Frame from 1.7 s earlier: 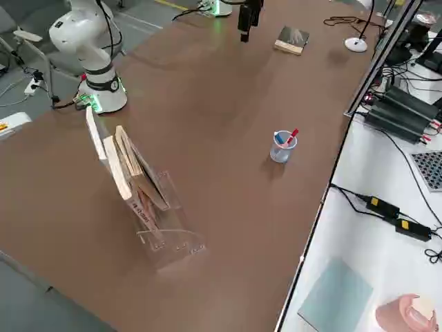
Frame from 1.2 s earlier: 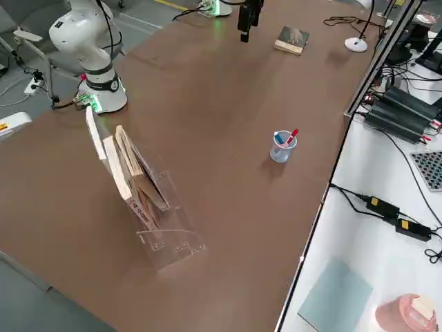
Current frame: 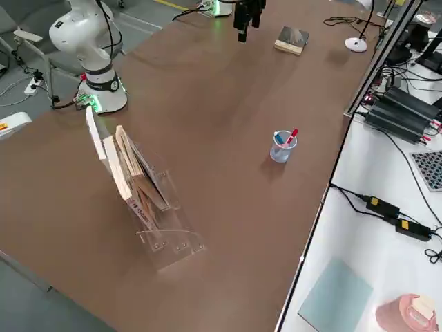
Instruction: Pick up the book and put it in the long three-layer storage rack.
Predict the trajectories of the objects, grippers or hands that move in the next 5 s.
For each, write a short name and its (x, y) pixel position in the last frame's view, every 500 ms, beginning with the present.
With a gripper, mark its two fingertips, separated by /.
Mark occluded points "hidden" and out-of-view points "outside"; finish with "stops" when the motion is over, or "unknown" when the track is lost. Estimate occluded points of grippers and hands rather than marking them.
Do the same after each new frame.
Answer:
robot's left gripper: outside outside outside outside/(308, 0) (303, 3)/(306, 8) (300, 10)/(303, 17) (300, 14)/(303, 21) (301, 17)/(303, 24) (302, 20)/(304, 27) (302, 21)/(304, 29) (301, 23)/(303, 31)

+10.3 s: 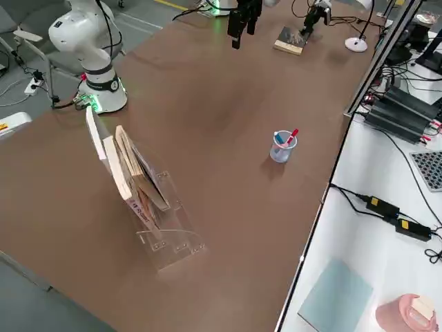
book with dark cover: (291, 40) (291, 40) (291, 41) (291, 41) (292, 37) (294, 34) (297, 24) (300, 15) (304, 9) (309, 4) (310, 0)
robot's left gripper: (300, 31)/(300, 36) (300, 32)/(300, 35) (300, 32)/(300, 34) (300, 32)/(300, 33) (301, 30)/(301, 30) (304, 23)/(304, 24) (306, 15)/(305, 15) (310, 9)/(310, 9) outside outside outside
robot's right gripper: (233, 47)/(247, 34) (233, 47)/(247, 34) (233, 47)/(247, 34) (233, 47)/(247, 34) (233, 47)/(247, 34) (233, 47)/(247, 34) (233, 47)/(247, 34) (233, 47)/(247, 34) (233, 48)/(246, 34) (235, 46)/(248, 31) (239, 46)/(251, 26)

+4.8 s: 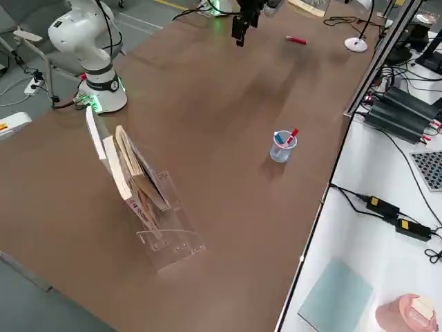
book with dark cover: (311, 0) (307, 0) (301, 1) (292, 4) (281, 9) (269, 15) (258, 21) stops
robot's left gripper: outside outside outside outside (297, 3)/(296, 4) (287, 10)/(287, 11) (277, 16)/(277, 16) stops
robot's right gripper: (238, 45)/(250, 27) (240, 50)/(251, 27) (243, 49)/(255, 23) (246, 47)/(257, 21) (247, 47)/(257, 22) (247, 46)/(258, 22) (246, 46)/(255, 21) (241, 50)/(250, 26) (238, 50)/(246, 27) (235, 49)/(243, 26) (234, 49)/(244, 27)

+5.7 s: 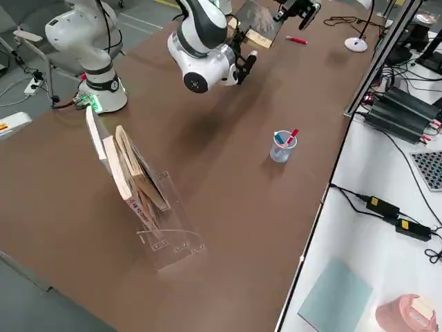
book with dark cover: (255, 24) (258, 22) (258, 23) (256, 27) (254, 32) (249, 40) (239, 58) (229, 76) (217, 94) (203, 106) (190, 114)
robot's left gripper: (275, 18)/(275, 18) (275, 18)/(275, 18) (276, 17)/(276, 18) (277, 18)/(276, 18) (278, 16)/(276, 19) (285, 7)/(277, 22) (294, 6)/(286, 23) (308, 1)/(303, 14) outside/(307, 9) (313, 2)/(315, 8) (315, 6)/(320, 7)
robot's right gripper: (235, 47)/(245, 26) (238, 45)/(248, 24) (241, 40)/(247, 27) (244, 34)/(246, 31) (244, 34)/(246, 31) (239, 42)/(241, 39) (233, 53)/(236, 50) (220, 72)/(223, 69) (209, 92)/(213, 90) (195, 103)/(200, 101) (184, 107)/(189, 105)

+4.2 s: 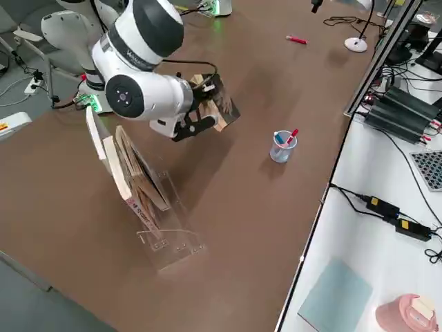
book with dark cover: (211, 101) (198, 109) (185, 117) (176, 130) (169, 143) (164, 155) (164, 162) (163, 169) (163, 176) (163, 181) (164, 186)
robot's left gripper: outside/(311, 8) (314, 4)/(317, 8) (316, 6)/(321, 6) (321, 0)/outside outside outside outside outside outside stops
robot's right gripper: (204, 99)/(208, 96) (189, 104)/(194, 102) (182, 110)/(187, 109) (184, 116)/(189, 114) (175, 130)/(181, 128) (164, 147)/(170, 146) (164, 153)/(169, 152) (162, 163)/(167, 161) (164, 169)/(170, 167) (164, 175)/(169, 173) (165, 180)/(170, 179)

